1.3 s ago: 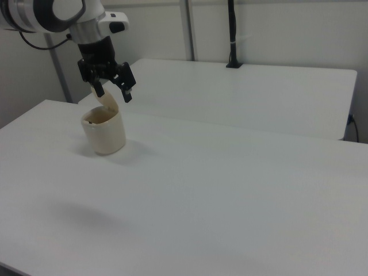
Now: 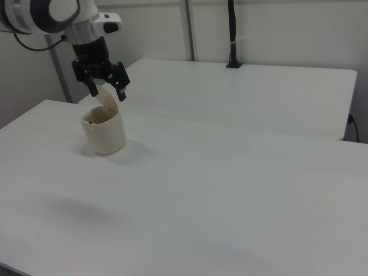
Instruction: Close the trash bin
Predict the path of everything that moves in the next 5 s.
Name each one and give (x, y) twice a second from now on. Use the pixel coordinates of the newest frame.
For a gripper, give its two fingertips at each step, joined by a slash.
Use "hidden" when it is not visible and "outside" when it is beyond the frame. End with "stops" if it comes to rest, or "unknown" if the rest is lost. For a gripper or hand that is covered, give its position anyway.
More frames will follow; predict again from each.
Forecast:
cream trash bin lid: (105, 98) (105, 98) (105, 98) (105, 98) (105, 98) (105, 99) (104, 100) (102, 104) (101, 110) (100, 113) (100, 115)
gripper: (123, 100)/(98, 96) (112, 92)/(89, 88) (107, 85)/(101, 80) (110, 79)/(110, 78) (108, 76)/(108, 76) (105, 84)/(105, 84) (104, 89)/(104, 89) (100, 95)/(100, 95) (99, 107)/(99, 107) (96, 116)/(96, 115) (95, 119)/(95, 118)

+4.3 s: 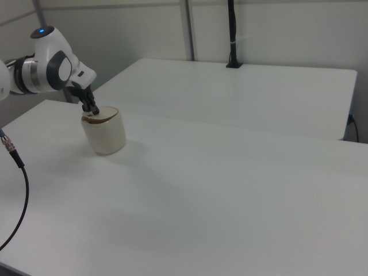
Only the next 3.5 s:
gripper: (97, 113)/(97, 113) (95, 118)/(95, 118) (95, 119)/(95, 119) (89, 99)/(89, 99) (92, 92)/(92, 91) (108, 100)/(102, 97) (126, 101)/(100, 95) (128, 101)/(102, 97)

